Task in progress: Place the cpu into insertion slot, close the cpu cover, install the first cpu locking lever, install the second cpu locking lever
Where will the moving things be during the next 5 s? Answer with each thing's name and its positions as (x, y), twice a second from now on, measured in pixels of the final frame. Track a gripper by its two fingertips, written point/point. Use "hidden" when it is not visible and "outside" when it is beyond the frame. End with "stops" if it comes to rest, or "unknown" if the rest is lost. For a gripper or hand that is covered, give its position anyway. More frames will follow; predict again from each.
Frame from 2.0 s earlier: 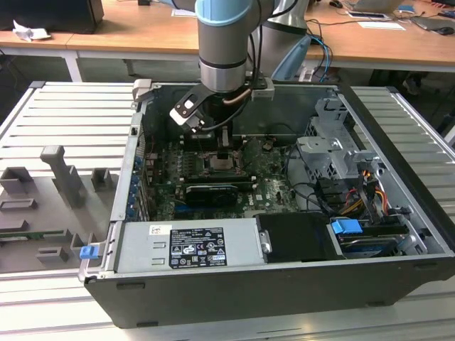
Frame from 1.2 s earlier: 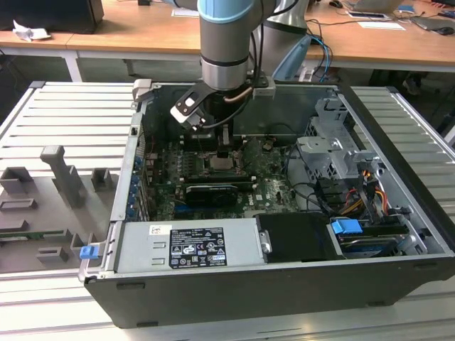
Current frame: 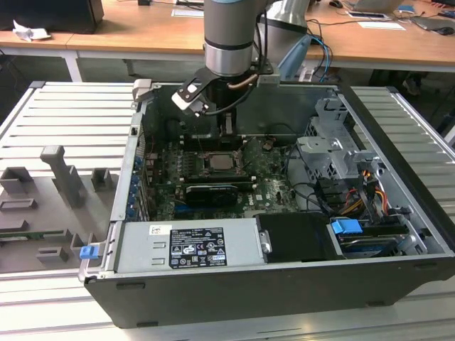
gripper: (225, 150)/(225, 150) (226, 145)/(226, 144) (236, 144)/(236, 144) (243, 142)/(243, 141) (249, 141)/(249, 141) (254, 141)/(254, 141) (259, 142)/(259, 141) (263, 142)/(263, 142) (265, 142)/(265, 142) (267, 142)/(267, 142) (268, 145)/(268, 145)

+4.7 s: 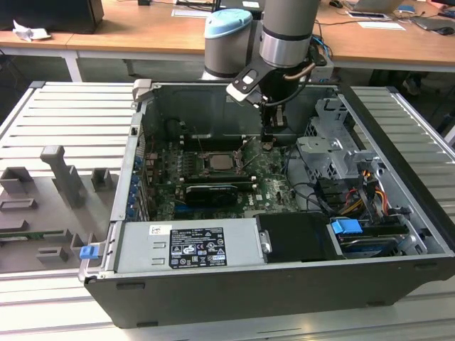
metal CPU socket cover: (245, 151) (245, 151) (244, 151) (243, 151) (241, 151) (241, 151) (240, 151) (239, 151) (238, 151) (237, 151) (234, 153)
gripper: (268, 143)/(268, 143) (268, 146)/(268, 146) (266, 147)/(266, 147) (263, 148)/(263, 147) (261, 148)/(261, 148) (260, 148)/(260, 148) (259, 148)/(259, 148) (256, 148)/(256, 148) (253, 149)/(253, 148) (251, 150)/(250, 150) (246, 153)/(246, 153)

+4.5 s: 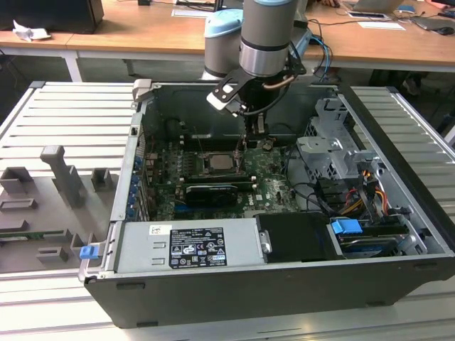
metal CPU socket cover: (237, 151) (234, 153) (230, 156) (227, 158) (223, 161) stops
gripper: (251, 150)/(250, 150) (246, 153)/(246, 153) (237, 156)/(237, 156) (232, 157)/(232, 157) (228, 157)/(228, 157) (225, 157)/(225, 157) (222, 157)/(222, 157) (222, 157)/(222, 157) stops

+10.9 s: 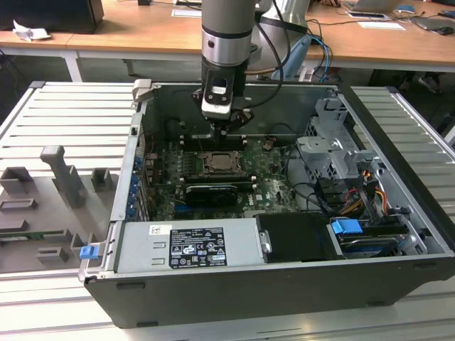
gripper: (220, 144)/(220, 144) (220, 144)/(220, 144) (220, 144)/(219, 144) (219, 144)/(219, 144) (219, 144)/(219, 144) (219, 144)/(218, 144) (218, 144)/(218, 144) (217, 144)/(217, 144) (212, 145)/(212, 145) (208, 145)/(207, 145) (202, 145)/(202, 145)

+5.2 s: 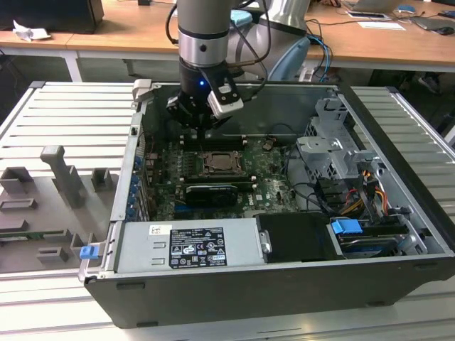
thin metal CPU locking lever: (199, 141) (199, 141) (199, 141) (199, 141) (199, 141) (203, 142) (207, 143) (211, 144) (216, 145) stops
gripper: (201, 145)/(201, 145) (198, 145)/(197, 145) (192, 144)/(191, 144) (189, 141)/(189, 141) (189, 139)/(189, 139) (192, 137)/(191, 137) (199, 136)/(199, 136) (211, 136)/(210, 136) (213, 137)/(213, 137) stops

